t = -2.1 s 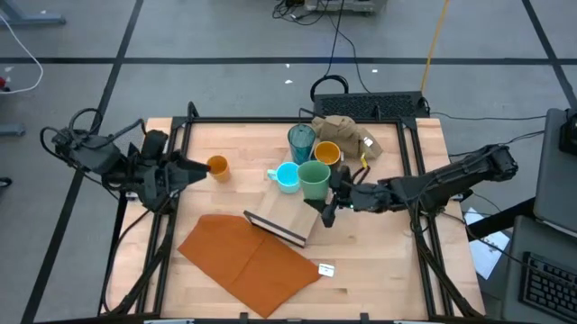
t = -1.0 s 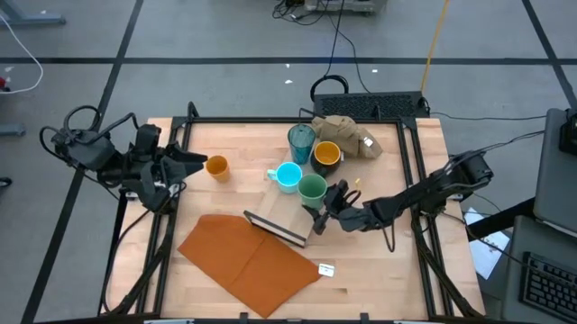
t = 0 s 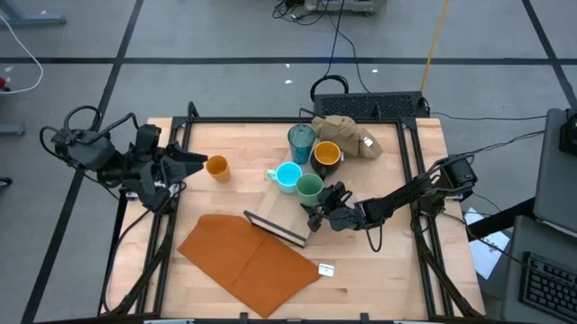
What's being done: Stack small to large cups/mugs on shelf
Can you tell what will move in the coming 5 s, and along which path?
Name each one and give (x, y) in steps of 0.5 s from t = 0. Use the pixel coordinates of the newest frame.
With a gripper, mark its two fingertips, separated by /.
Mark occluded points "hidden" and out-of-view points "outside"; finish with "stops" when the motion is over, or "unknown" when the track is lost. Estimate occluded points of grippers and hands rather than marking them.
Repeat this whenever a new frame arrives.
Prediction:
robot's left gripper: (209, 158)/(205, 165) (209, 158)/(205, 165) (209, 158)/(205, 165) (209, 158)/(205, 165) (210, 159)/(205, 166) (211, 162)/(209, 170) (219, 168)/(217, 177) (222, 170)/(221, 179) (239, 184)/(244, 191) (258, 191)/(258, 192) (275, 204)/(275, 204)
robot's right gripper: (302, 203)/(312, 189) (302, 203)/(313, 189) (301, 208)/(313, 192) (301, 207)/(313, 191) (311, 212)/(322, 195) (322, 226)/(329, 210) (312, 222)/(314, 218) (306, 217)/(306, 217) (316, 221)/(316, 221) (355, 201)/(355, 201) (358, 207)/(358, 207)

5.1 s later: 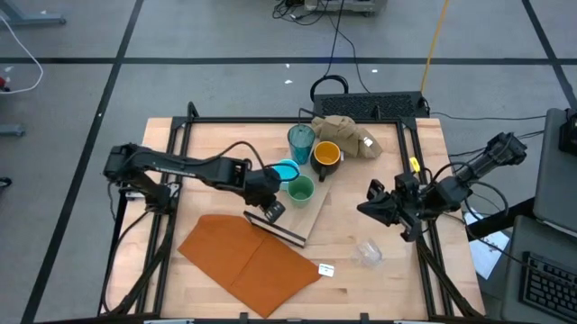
robot's left gripper: (276, 204)/(276, 204) (283, 206)/(283, 206) (288, 209)/(288, 209) (289, 209)/(289, 209) (294, 205)/(294, 205) (298, 202)/(298, 202) (300, 207)/(300, 207) (302, 207)/(302, 207) (306, 206)/(306, 206) (305, 208)/(305, 208) (299, 206)/(299, 206)

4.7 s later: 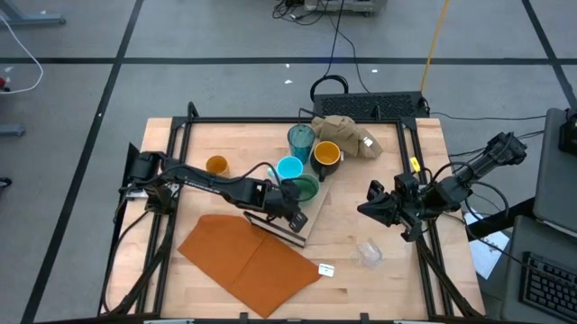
robot's left gripper: (300, 209)/(300, 209) (298, 205)/(298, 205) (303, 203)/(303, 203) (303, 200)/(303, 200) (307, 200)/(307, 200) (309, 201)/(309, 201) (313, 218)/(313, 218) (318, 207)/(319, 211) (300, 243)/(298, 249) (300, 250)/(303, 252) (305, 248)/(306, 247)
robot's right gripper: (358, 209)/(358, 209) (358, 209)/(358, 209) (358, 209)/(358, 209) (358, 210)/(358, 210) (358, 210)/(358, 210) (358, 210)/(358, 210) (361, 214)/(361, 214) (352, 227)/(351, 223) (372, 259)/(372, 253) (380, 252)/(376, 242) (372, 252)/(365, 240)

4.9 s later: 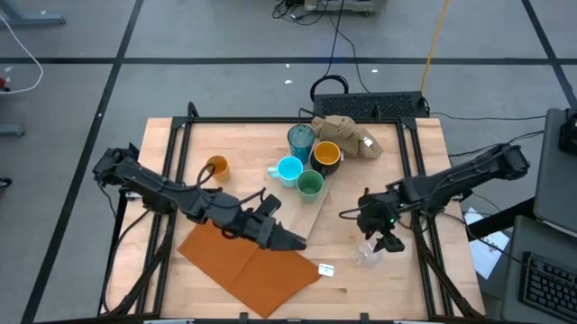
clear plastic cup: (369, 255) (369, 258) (370, 260) (368, 264) (366, 268) (364, 271) (363, 273) (362, 274) (358, 270) (345, 247) (327, 231)
robot's left gripper: (305, 249)/(306, 248) (304, 250)/(306, 248) (304, 249)/(305, 249) (304, 249)/(305, 250) (303, 251)/(304, 253) (302, 253)/(303, 255) (301, 255)/(302, 257) (301, 257)/(301, 259) (300, 259)/(300, 261) (302, 254)/(302, 257) (313, 224)/(310, 227)
robot's right gripper: (374, 252)/(368, 240) (370, 252)/(363, 241) (386, 267)/(383, 257) (380, 272)/(379, 256) (373, 276)/(375, 258) (371, 286)/(374, 268) (367, 287)/(372, 271) (366, 287)/(370, 272) (361, 287)/(363, 272) (342, 261)/(342, 246) (330, 241)/(328, 224)

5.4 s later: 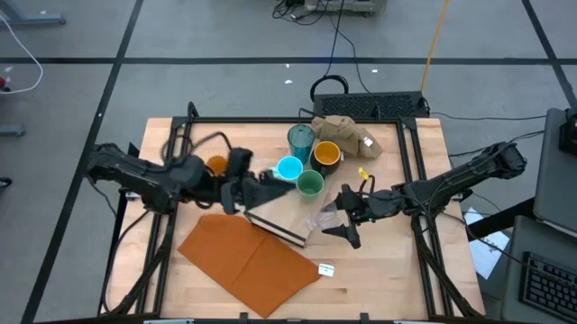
clear plastic cup: (324, 221) (311, 219) (303, 219) stops
robot's left gripper: (298, 187)/(288, 192) (257, 152)/(250, 159) (254, 150)/(246, 157) (249, 147)/(242, 153) (250, 148)/(243, 154) (250, 148)/(243, 154) (251, 153)/(244, 158) stops
robot's right gripper: (322, 230)/(321, 212) (309, 228)/(310, 209) (300, 228)/(303, 210) (299, 230)/(303, 213) (297, 232)/(301, 216) (297, 231)/(302, 214) (298, 229)/(303, 213) stops

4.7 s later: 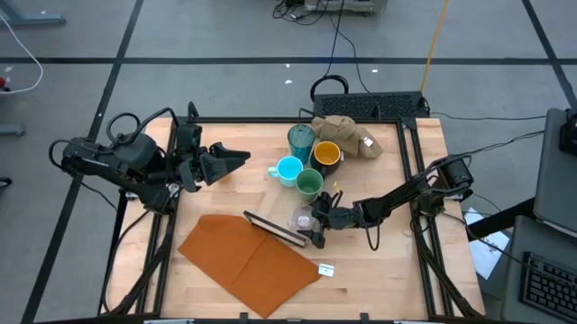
small orange cup: (218, 168) (218, 168) (218, 168) (218, 168) (218, 168) (218, 168) hidden hidden (243, 181) (258, 201) (269, 194)
robot's left gripper: (251, 154)/(245, 160) (252, 156)/(245, 162) (248, 167)/(248, 173) (218, 182)/(229, 189) (217, 166)/(224, 178) (216, 167)/(224, 177) (215, 169)/(219, 175) (218, 175)/(218, 176) (238, 184)/(238, 184) (253, 205)/(253, 205) (264, 200)/(264, 200)
robot's right gripper: (297, 230)/(302, 209) (302, 230)/(307, 209) (320, 236)/(325, 214) (335, 258)/(336, 237) (344, 264)/(342, 246) (346, 268)/(344, 251) (345, 267)/(344, 251) (345, 267)/(344, 251) (344, 263)/(342, 244) stops

